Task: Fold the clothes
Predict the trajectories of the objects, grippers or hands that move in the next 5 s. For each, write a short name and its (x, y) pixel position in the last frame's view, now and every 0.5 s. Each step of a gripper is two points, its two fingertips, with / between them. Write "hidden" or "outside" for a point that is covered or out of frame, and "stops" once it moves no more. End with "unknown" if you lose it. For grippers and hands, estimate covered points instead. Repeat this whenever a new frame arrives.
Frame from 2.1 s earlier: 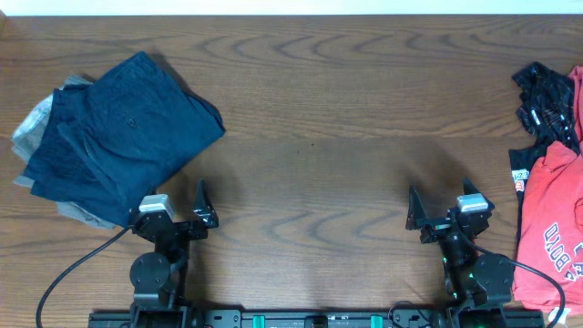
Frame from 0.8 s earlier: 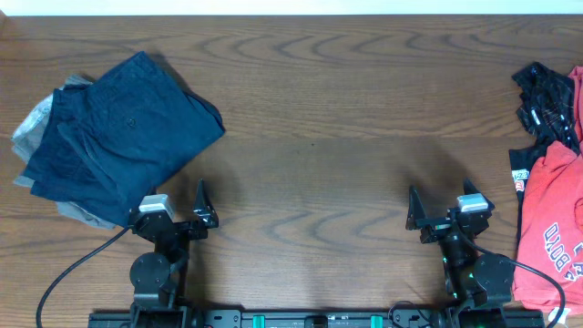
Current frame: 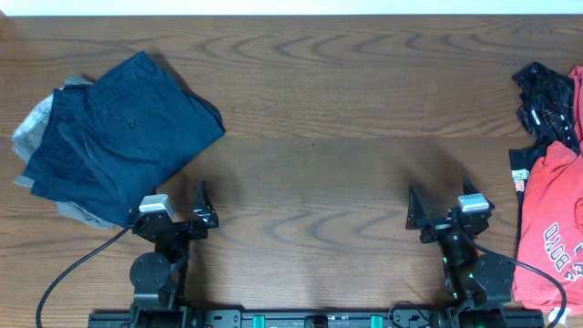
red printed T-shirt: (554, 219) (554, 219) (554, 219) (554, 217) (553, 213) (552, 208) (548, 202) (543, 195) (520, 157) (432, 92) (369, 141)
black patterned jersey: (542, 128) (542, 128) (542, 128) (542, 128) (542, 130) (542, 131) (524, 142) (504, 155) (497, 162) (495, 168) (497, 168)
robot's left gripper: (156, 188)/(201, 182) (163, 196)/(208, 191) (165, 189)/(212, 182) (168, 190)/(214, 182) (168, 190)/(214, 182) (168, 190)/(214, 182) (168, 188)/(214, 181) (168, 188)/(214, 180) (168, 186)/(214, 178) (168, 185)/(214, 177) (170, 177)/(215, 170)
robot's right gripper: (412, 186)/(461, 179) (422, 191)/(471, 192) (432, 180)/(483, 187) (501, 222)/(538, 248) (523, 250)/(540, 269) (547, 226)/(547, 226) outside outside outside (392, 73)/(395, 70) (398, 115)/(411, 114)

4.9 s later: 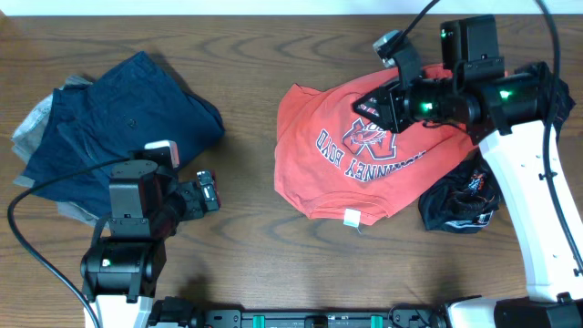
red printed T-shirt: (369, 141) (369, 141) (375, 139) (359, 128) (342, 117) (334, 112) (331, 112) (328, 112) (323, 118) (317, 128) (317, 128)
black patterned jersey: (497, 168) (497, 168) (497, 168) (497, 168) (497, 168) (503, 171) (514, 177) (524, 182) stops
robot's left gripper: (167, 181)/(213, 174) (210, 170)/(251, 168) (266, 174)/(303, 178) (291, 173)/(292, 173) (220, 71)/(226, 71) (246, 127)/(283, 125) (330, 146)/(365, 154) (340, 166)/(370, 172) (282, 184)/(283, 184) (217, 175)/(252, 166) (258, 206)/(296, 196)
robot's right gripper: (359, 106)/(368, 102) (463, 145)/(477, 149) (472, 177)/(486, 183) (473, 176)/(487, 183) (478, 177)/(492, 184) (462, 170)/(472, 173) (442, 178)/(453, 182) (518, 240)/(530, 253) (525, 189)/(538, 205) (488, 173)/(505, 186) (487, 174)/(505, 188)

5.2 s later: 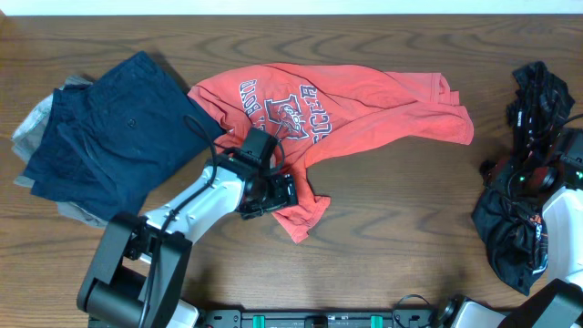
red printed T-shirt: (317, 128) (304, 149) (301, 148) (301, 147) (301, 146) (301, 146) (301, 146) (301, 146) (304, 144) (309, 140) (310, 138)
robot's left gripper: (269, 207)/(297, 199) (238, 242)/(239, 241) (227, 227)/(228, 226) (229, 220)/(230, 219) (229, 219)/(230, 218) (229, 219)/(230, 218) (229, 216)/(230, 216) stops
robot's right gripper: (487, 174)/(505, 188) (482, 181)/(497, 192) (424, 164)/(442, 171) (405, 134)/(421, 143) (400, 123)/(415, 132) (410, 126)/(410, 126) (423, 77)/(431, 81) (415, 128)/(435, 131) (424, 123)/(424, 123) (422, 87)/(448, 97) (423, 118)/(444, 128)

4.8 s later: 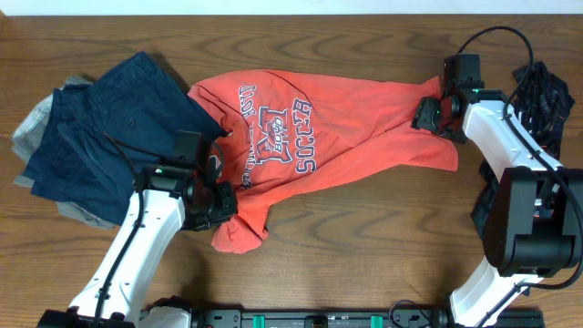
red printed T-shirt: (310, 138) (310, 138) (310, 138) (319, 143) (335, 150) (337, 155) stops
robot's left gripper: (230, 214)/(231, 213) (230, 212)/(231, 212) (230, 211)/(231, 211) (230, 210)/(231, 209) (223, 159)/(224, 158) (224, 176)/(225, 175) (230, 179)/(231, 178) stops
robot's right gripper: (419, 120)/(446, 129) (419, 112)/(438, 125) (423, 116)/(424, 117) (442, 125)/(442, 125) (501, 135)/(501, 135) (476, 146)/(478, 147) (451, 149)/(455, 151) (449, 155)/(456, 157) (449, 156)/(455, 158) (452, 147)/(460, 150) (452, 151)/(459, 154)

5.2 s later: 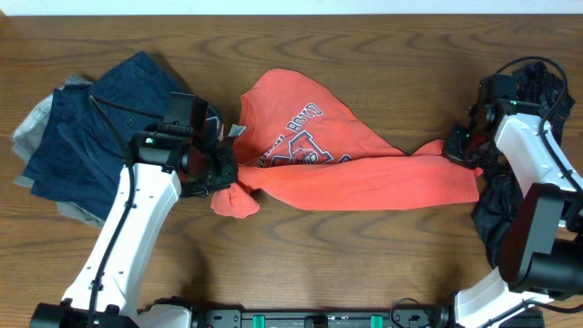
red printed T-shirt: (335, 157) (353, 144) (369, 140) (375, 142) (369, 123) (339, 41) (341, 66) (358, 108) (362, 119) (364, 123) (363, 118)
robot's left gripper: (231, 178)/(232, 177) (230, 165)/(231, 165) (194, 96)/(195, 96) (187, 117)/(188, 116) (228, 32)/(229, 32) outside (223, 112)/(224, 111) (243, 215)/(245, 215) (240, 223)/(242, 223) (257, 153)/(258, 153) (256, 127)/(257, 127)
robot's right gripper: (453, 159)/(454, 159) (476, 126)/(476, 126) (566, 105)/(566, 105) outside (535, 23)/(535, 23) outside (543, 91)/(543, 91) (532, 175)/(532, 175) (533, 185)/(533, 185) (518, 131)/(518, 131) (512, 114)/(512, 114)

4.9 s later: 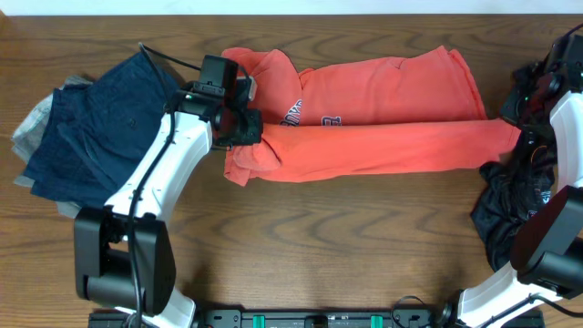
red printed T-shirt: (364, 118) (361, 117) (361, 118) (361, 118) (360, 134) (359, 157) stops
robot's left gripper: (255, 131)/(256, 131) (255, 125)/(256, 125) (232, 137)/(247, 135) (229, 172)/(249, 170) (228, 189)/(228, 189) (212, 213)/(214, 213) (195, 197)/(210, 196) (238, 195)/(259, 192) (276, 195)/(279, 194) (272, 136)/(288, 133) (246, 111)/(265, 107)
robot's right gripper: (513, 115)/(513, 115) (494, 102)/(496, 103) (489, 126)/(497, 130) (476, 155)/(484, 158) (495, 172)/(495, 172) (502, 193)/(502, 193) (507, 192)/(511, 194) (506, 147)/(521, 156) stops

